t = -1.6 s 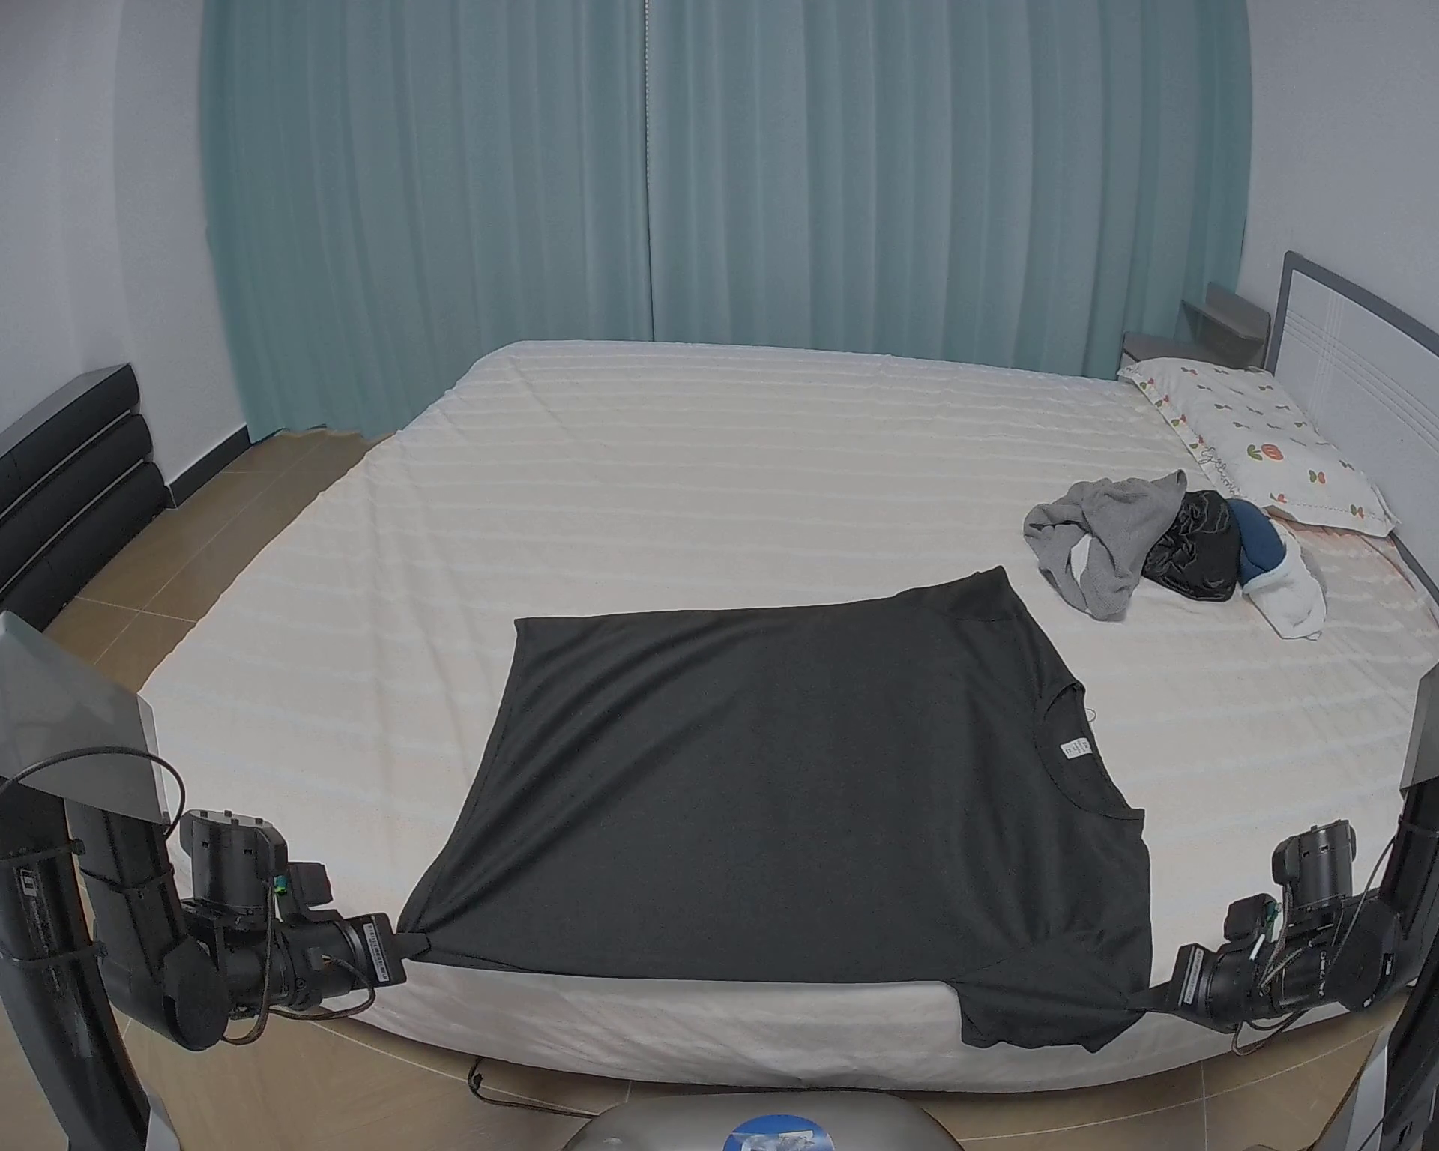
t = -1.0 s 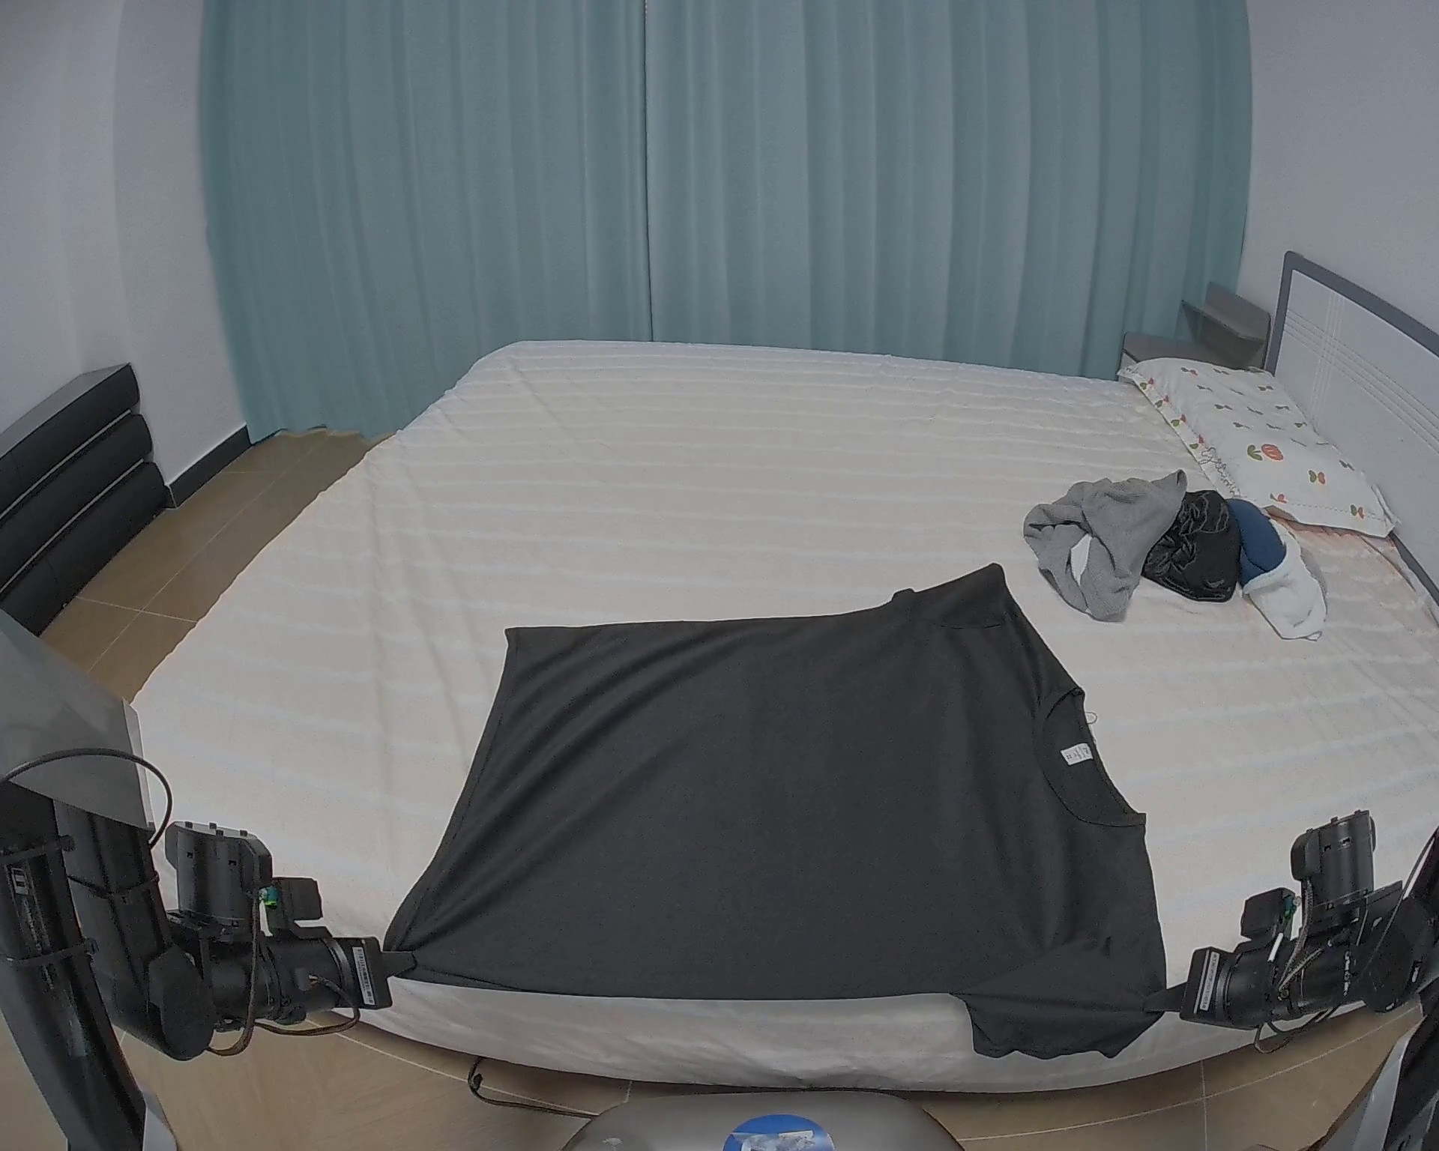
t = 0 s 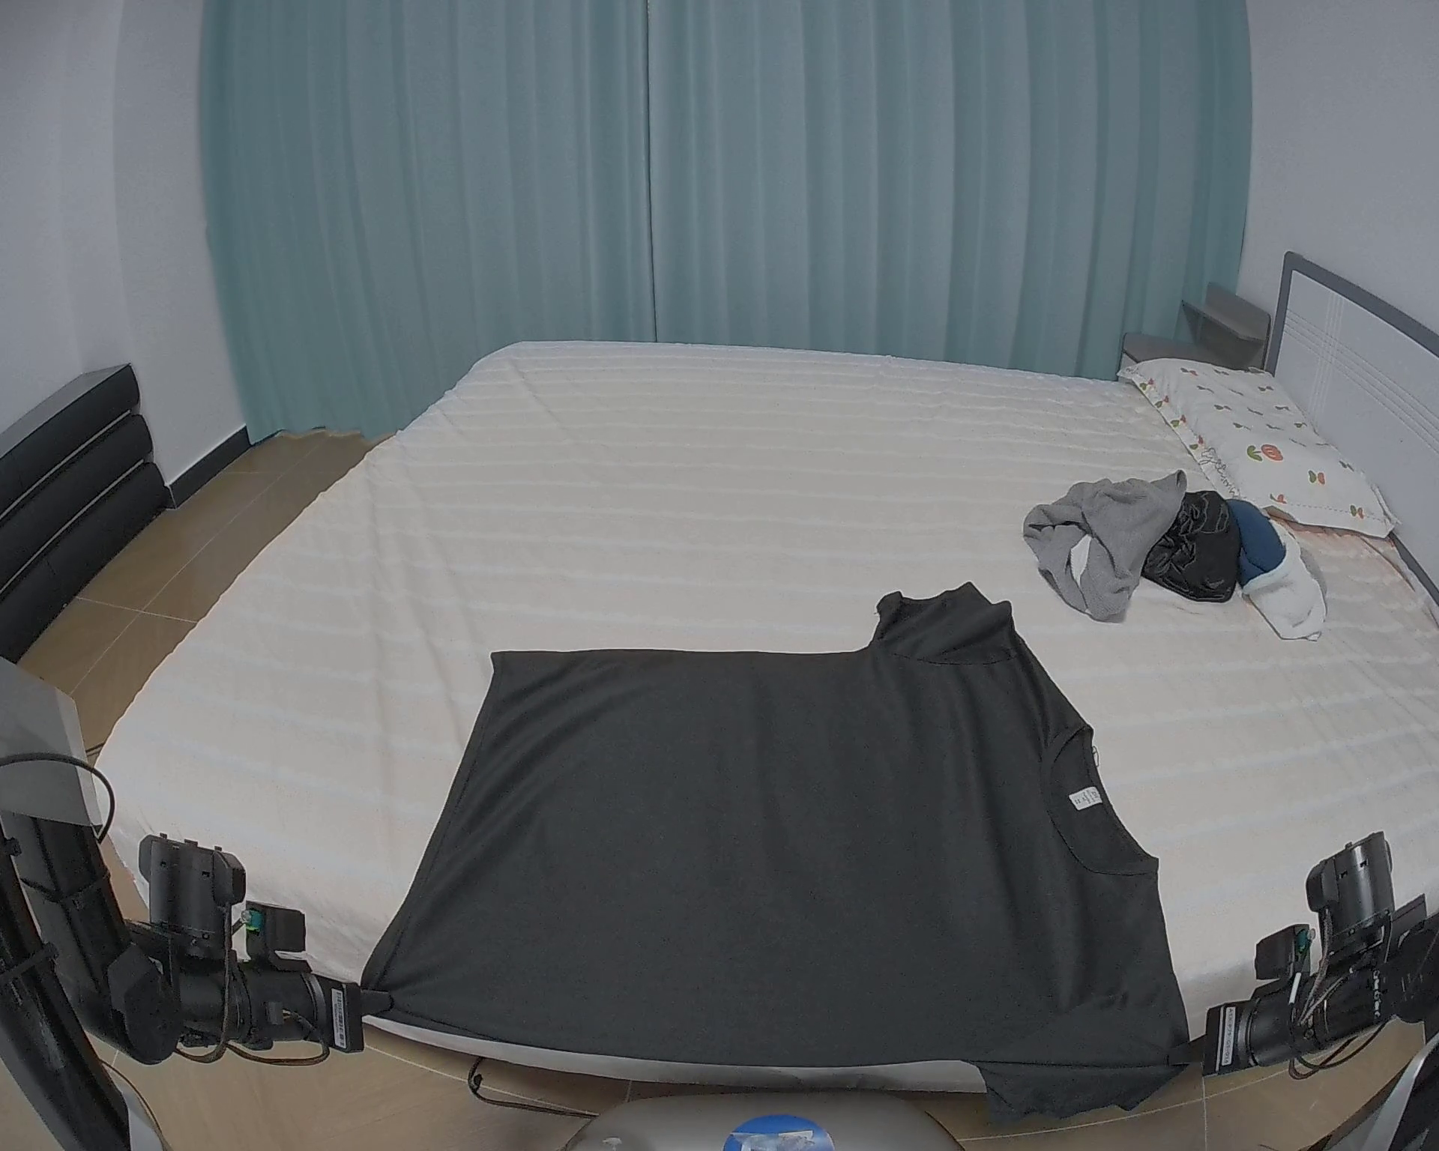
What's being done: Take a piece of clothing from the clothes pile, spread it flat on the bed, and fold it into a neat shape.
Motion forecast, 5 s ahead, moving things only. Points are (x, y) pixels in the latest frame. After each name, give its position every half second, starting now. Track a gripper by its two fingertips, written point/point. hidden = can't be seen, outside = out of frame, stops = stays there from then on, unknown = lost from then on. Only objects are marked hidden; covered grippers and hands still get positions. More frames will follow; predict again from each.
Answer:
black t-shirt: (801, 861) (803, 839) (805, 816) (803, 812) (801, 807) (797, 803) (794, 803) (794, 803) (796, 821) (798, 843) (800, 879)
robot's left gripper: (378, 996)/(383, 998) (364, 1013)/(370, 1015) (367, 902)/(372, 901) (384, 842)/(389, 841) (387, 840)/(392, 839) (406, 821)/(411, 820) (435, 804)/(440, 802) (437, 815)/(497, 782) (410, 791)/(474, 722) (408, 820)/(467, 744) (406, 863)/(477, 799)
robot's right gripper: (1177, 1045)/(1181, 1045) (1186, 1048)/(1190, 1047) (1193, 912)/(1197, 912) (1182, 837)/(1186, 837) (1192, 849)/(1196, 849) (1171, 813)/(1175, 814) (1130, 794)/(1134, 795) (1076, 780)/(1140, 809) (1093, 760)/(1154, 818) (1104, 747)/(1149, 818) (1100, 775)/(1143, 846)

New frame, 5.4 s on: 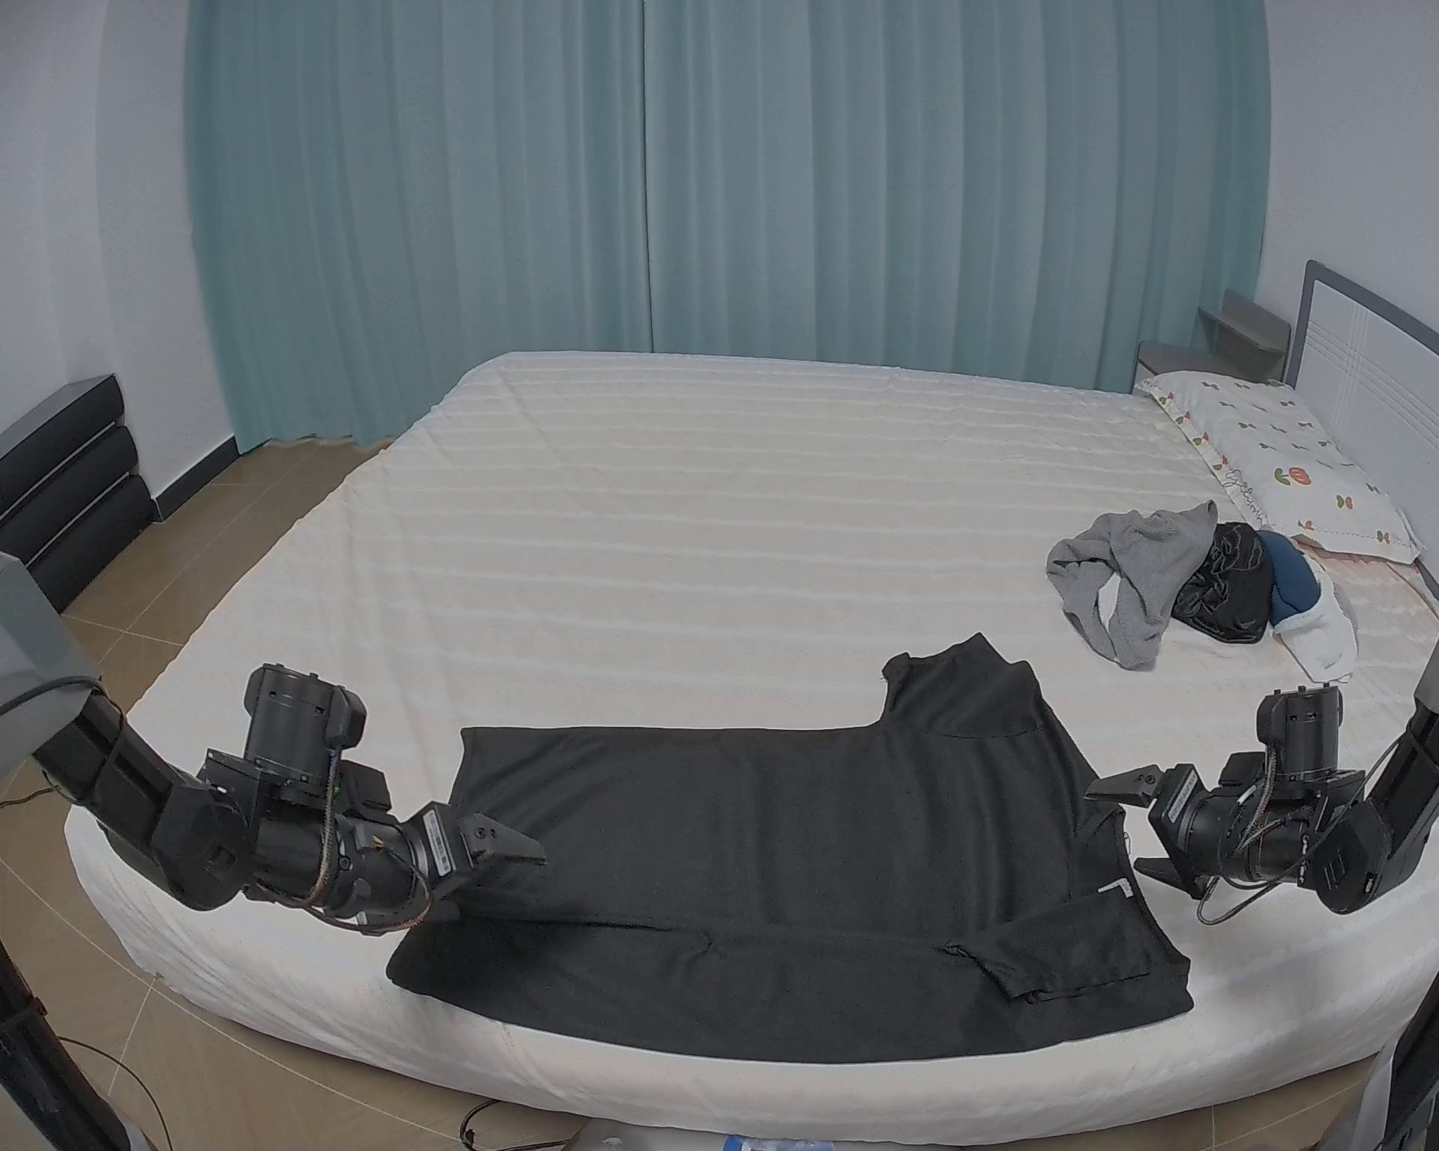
robot's left gripper: (455, 909)/(539, 857) (482, 929)/(570, 883) (431, 849)/(498, 778) (436, 841)/(504, 784) (451, 861)/(510, 818) (456, 849)/(460, 846) (434, 846)/(438, 843) (430, 844)/(434, 841) (430, 843)/(433, 840) (429, 842)/(433, 838) (423, 831)/(427, 828)
robot's right gripper: (1096, 782)/(1140, 853) (1084, 795)/(1130, 864) (1080, 796)/(1126, 863) (1079, 801)/(1125, 869) (1079, 803)/(1125, 870) (1085, 803)/(1131, 870) (1081, 830)/(1136, 876) (1064, 858)/(1122, 890) (1072, 857)/(1130, 885) (1108, 890)/(1111, 891) (1129, 880)/(1132, 881)

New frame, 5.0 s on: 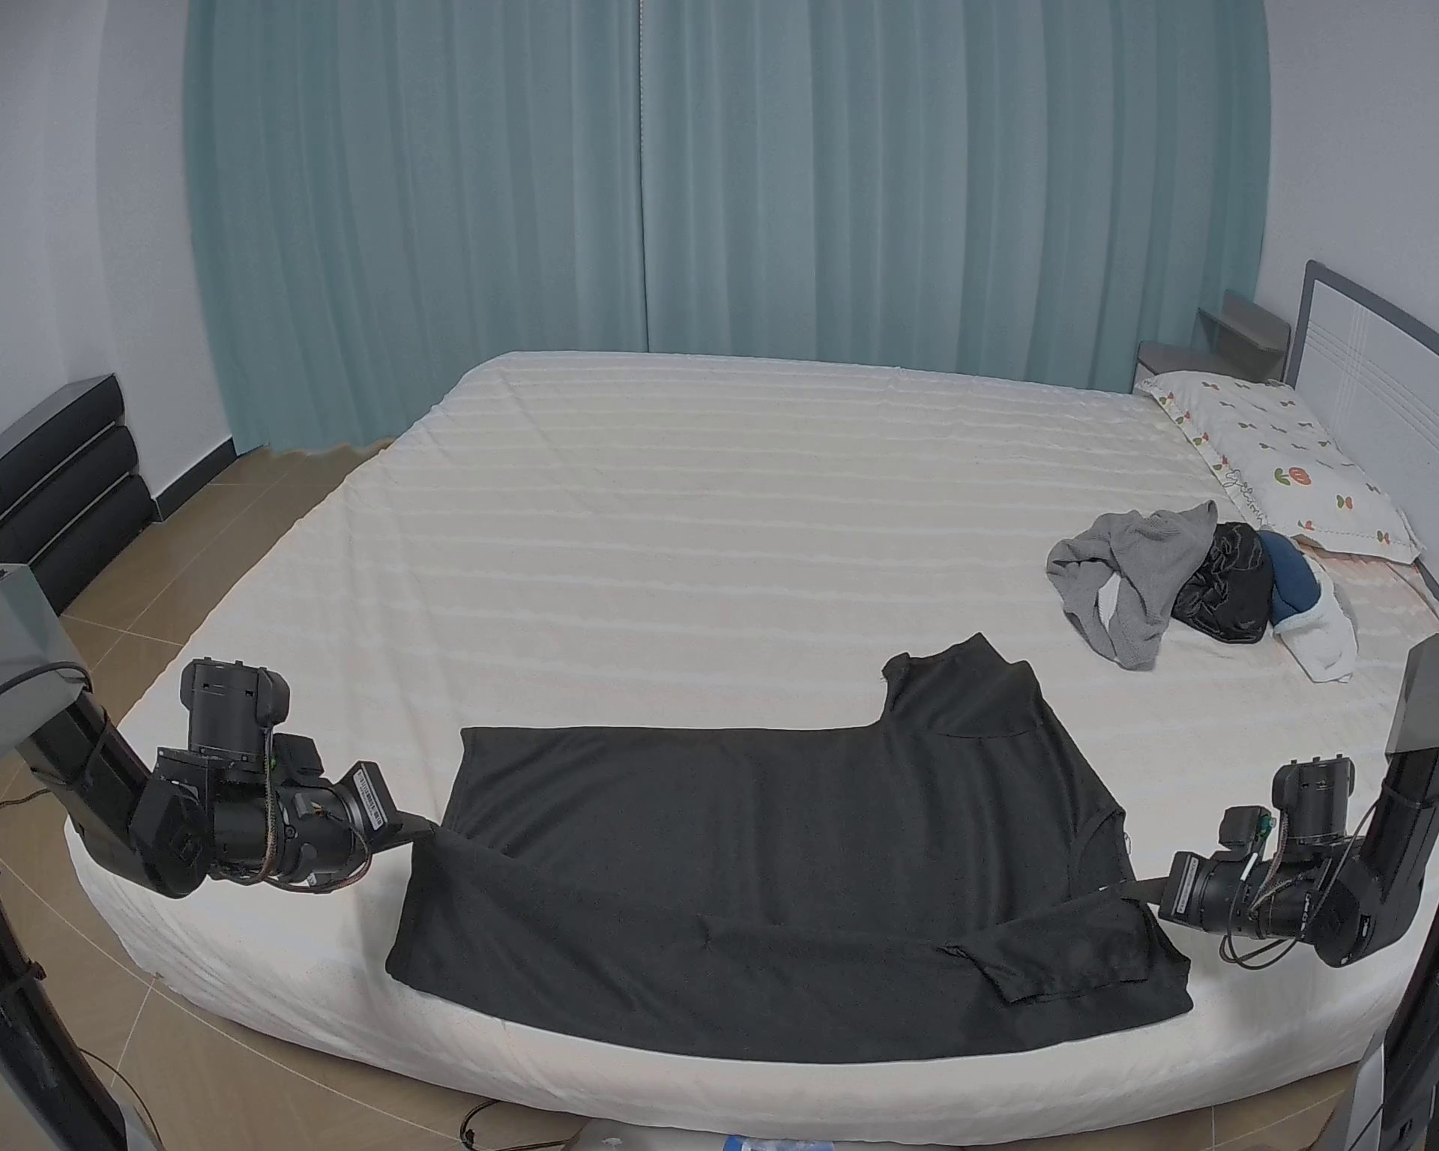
robot's left gripper: (423, 831)/(427, 828) (398, 847)/(402, 844) (369, 885)/(373, 882) (363, 924)/(367, 921) (365, 931)/(369, 928) (387, 910)/(391, 906) (407, 898)/(411, 895) (379, 925)/(445, 865) (374, 910)/(436, 843) (377, 835)/(436, 765) (420, 761)/(479, 698)
robot's right gripper: (1129, 880)/(1132, 881) (1166, 873)/(1169, 874) (1189, 875)/(1192, 876) (1206, 891)/(1209, 893) (1216, 888)/(1218, 889) (1188, 859)/(1190, 861) (1149, 855)/(1152, 856) (1111, 842)/(1162, 879) (1104, 840)/(1151, 887) stops

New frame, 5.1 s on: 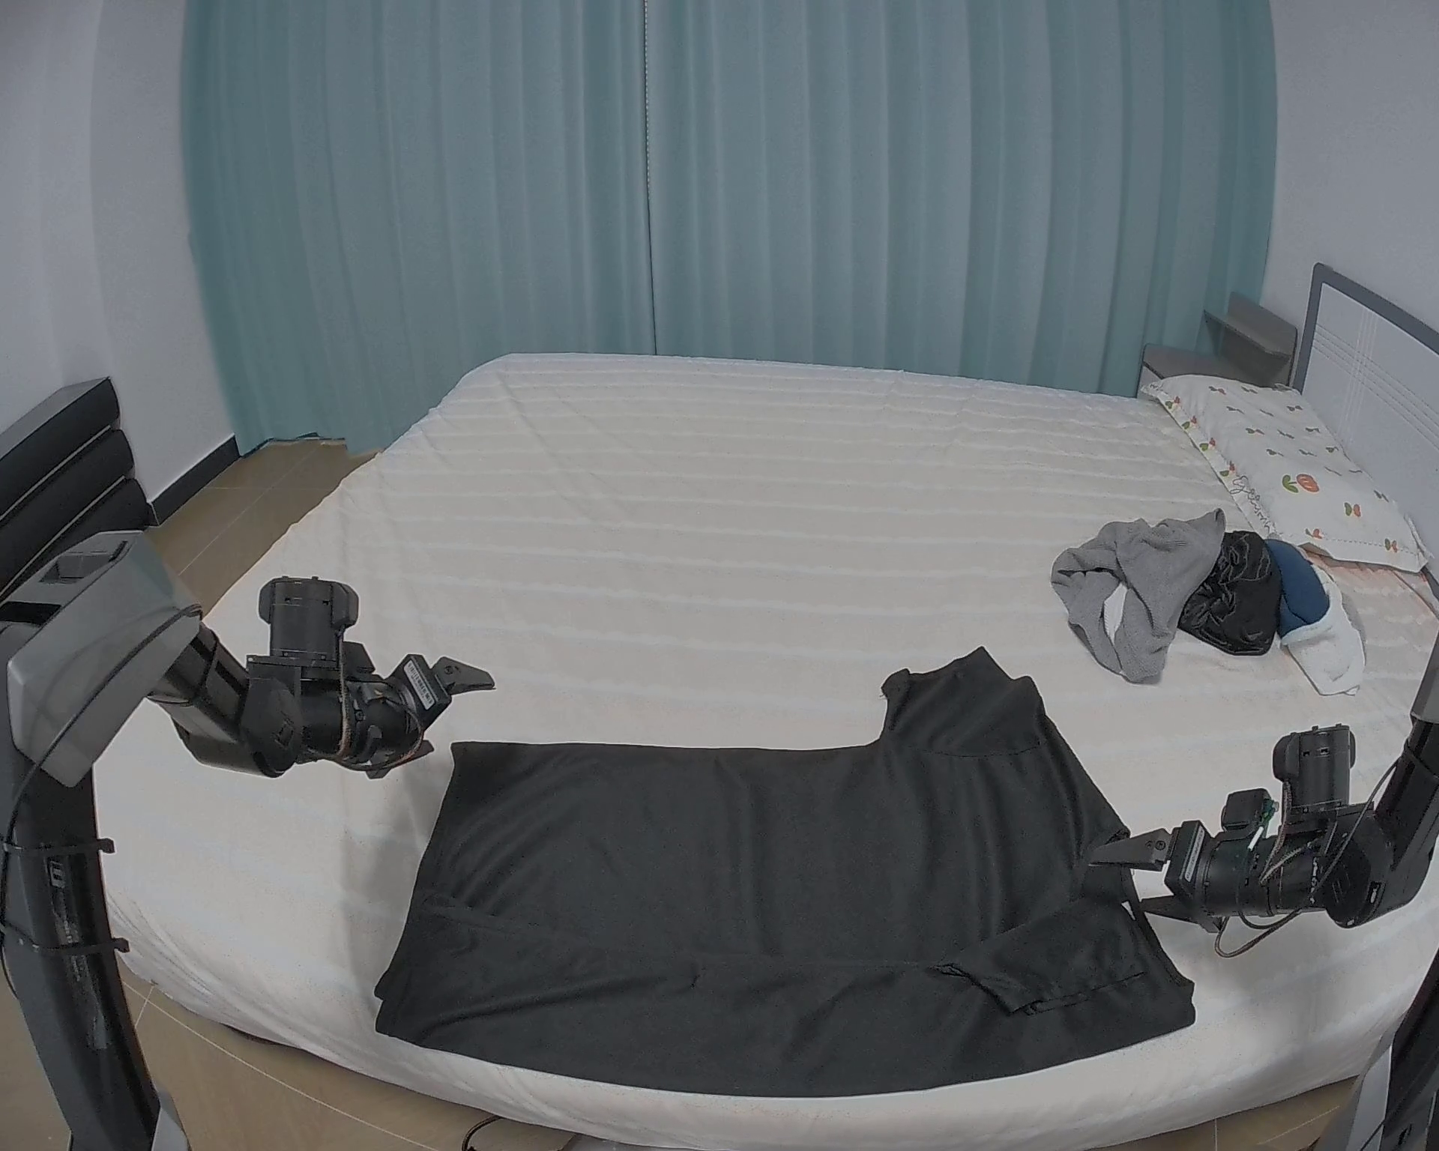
robot's left gripper: (432, 748)/(492, 687) (451, 757)/(512, 702) (477, 735)/(481, 732) (473, 729)/(476, 726) (472, 728)/(476, 725) (472, 728)/(475, 724) (467, 723)/(471, 719) stops
robot's right gripper: (1098, 848)/(1146, 894) (1095, 845)/(1142, 889) (1099, 834)/(1145, 880) (1090, 776)/(1143, 818) (1050, 713)/(1107, 757) (1010, 675)/(1071, 713) (998, 678)/(1061, 708) (1023, 712)/(1078, 732) (1076, 739)/(1079, 740) (1087, 763)/(1090, 764) (1045, 707)/(1101, 740)

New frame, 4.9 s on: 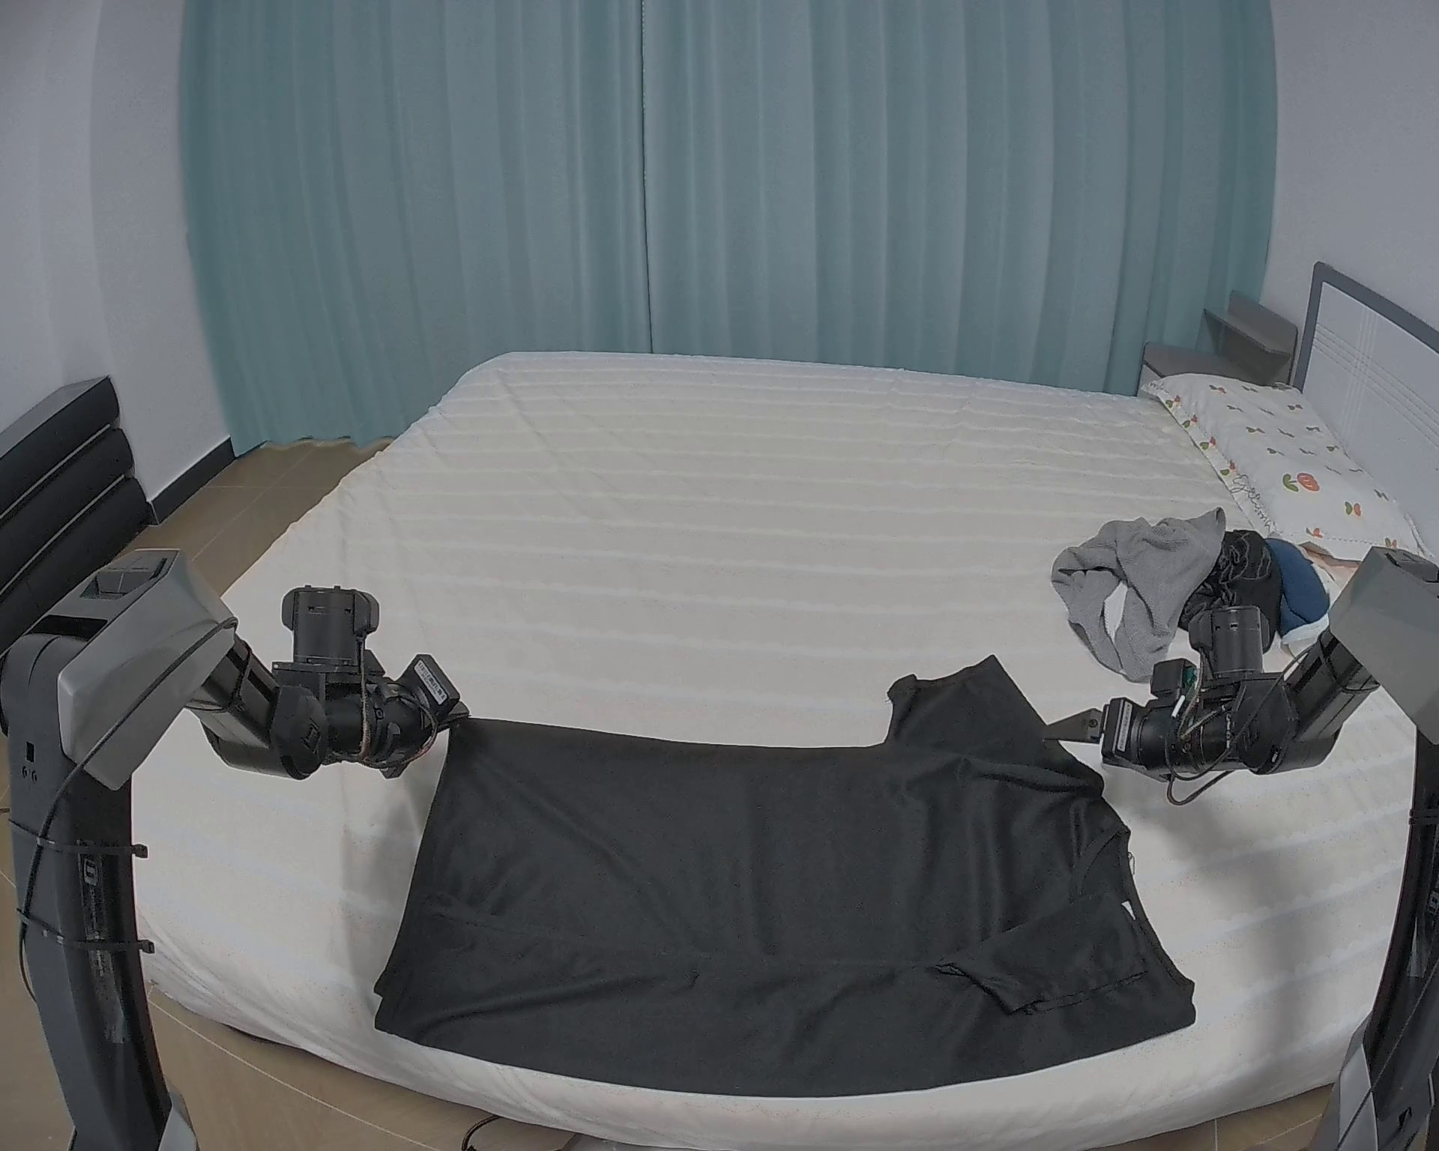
black t-shirt: (794, 908) (794, 908) (794, 908) (784, 899) (781, 886) (780, 876) (781, 882) (782, 877) (782, 891) (784, 914) (787, 939)
robot's left gripper: (461, 716)/(464, 712) (460, 714)/(463, 710) (457, 712)/(460, 709) (440, 705)/(443, 701) (428, 672)/(431, 669) (423, 682)/(426, 679) (417, 703)/(421, 700) (427, 676)/(430, 673) (433, 699)/(436, 696) (417, 745)/(421, 742) (409, 851)/(413, 848)
robot's right gripper: (1050, 725)/(1108, 750) (1012, 703)/(1067, 739) (1043, 724)/(1045, 725) (1055, 691)/(1057, 693) (1080, 642)/(1083, 644) (1087, 632)/(1090, 635) (1093, 661)/(1095, 664) (1103, 638)/(1105, 641) (1099, 663)/(1101, 665) (1119, 717)/(1121, 720) (1136, 831)/(1139, 833)

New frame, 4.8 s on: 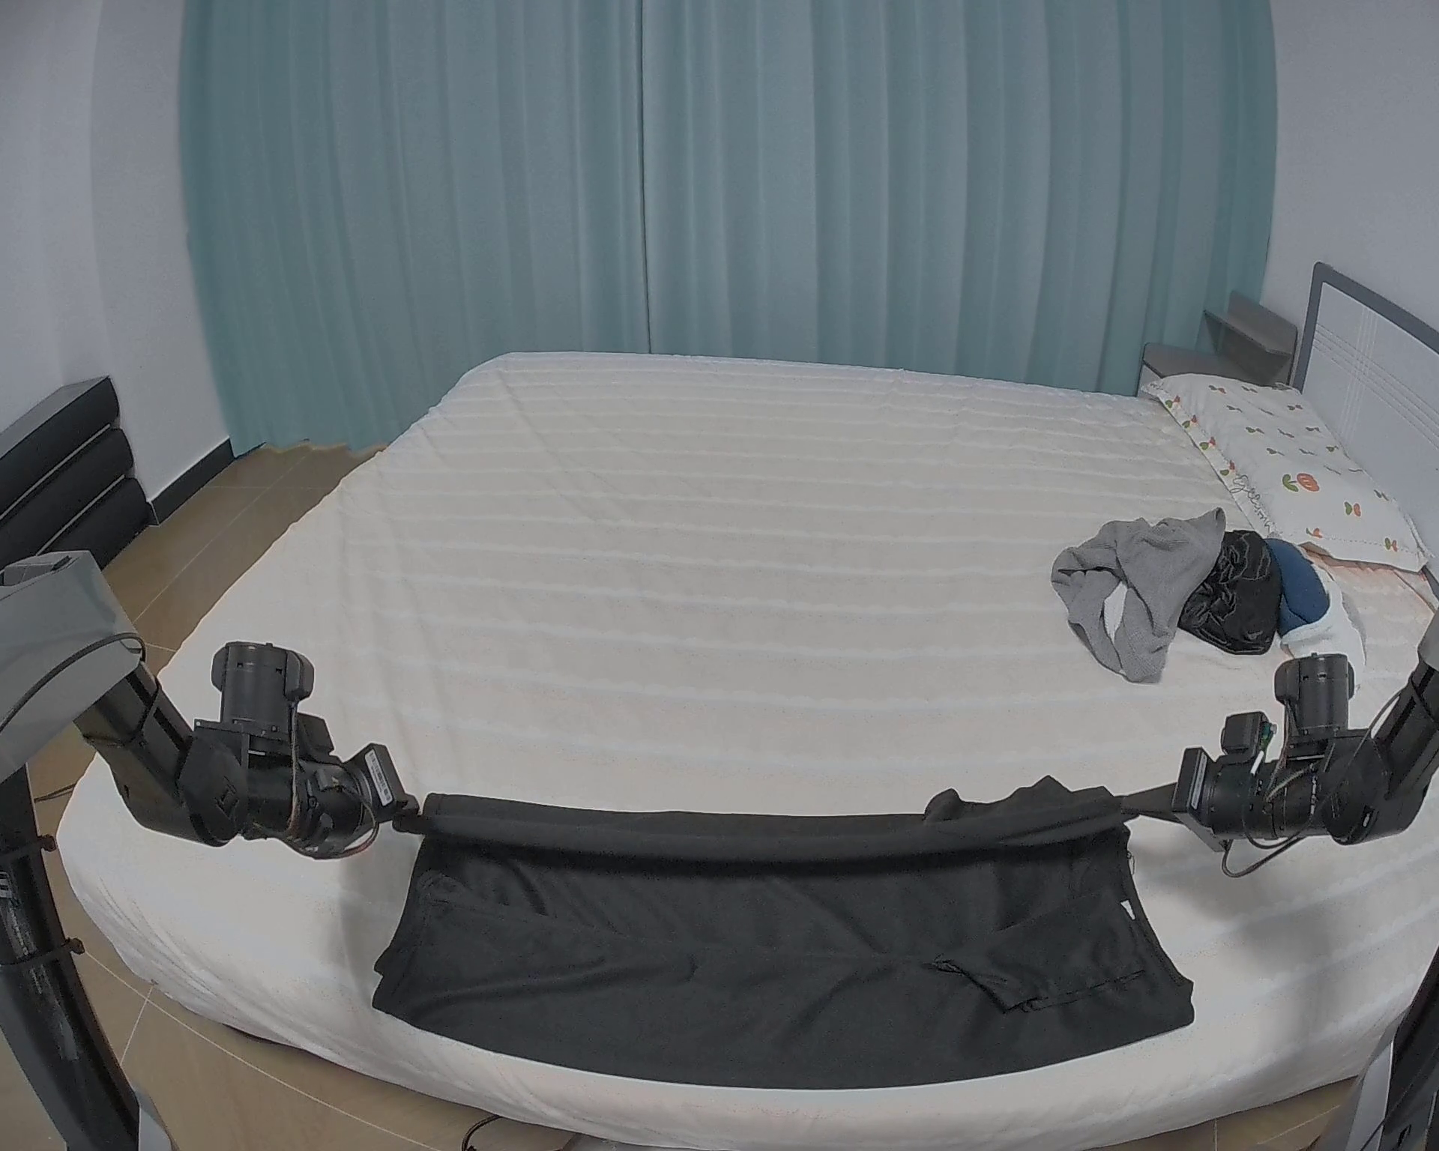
robot's left gripper: (410, 807)/(414, 804) (414, 885)/(418, 882) (382, 901)/(457, 856) (398, 821)/(462, 761) (435, 805)/(439, 801) (417, 776)/(420, 772) (422, 821)/(476, 755) (433, 826)/(469, 792) (432, 799)/(435, 795) (430, 786)/(432, 782) (407, 820)/(458, 754)
robot's right gripper: (1129, 792)/(1132, 794) (1129, 878)/(1132, 879) (1116, 833)/(1164, 869) (1107, 769)/(1148, 824) (1096, 789)/(1138, 844) (1098, 792)/(1139, 847) (1095, 802)/(1137, 856) (1094, 802)/(1136, 856) (1095, 801)/(1137, 856) (1094, 801)/(1137, 856) (1091, 774)/(1131, 839)

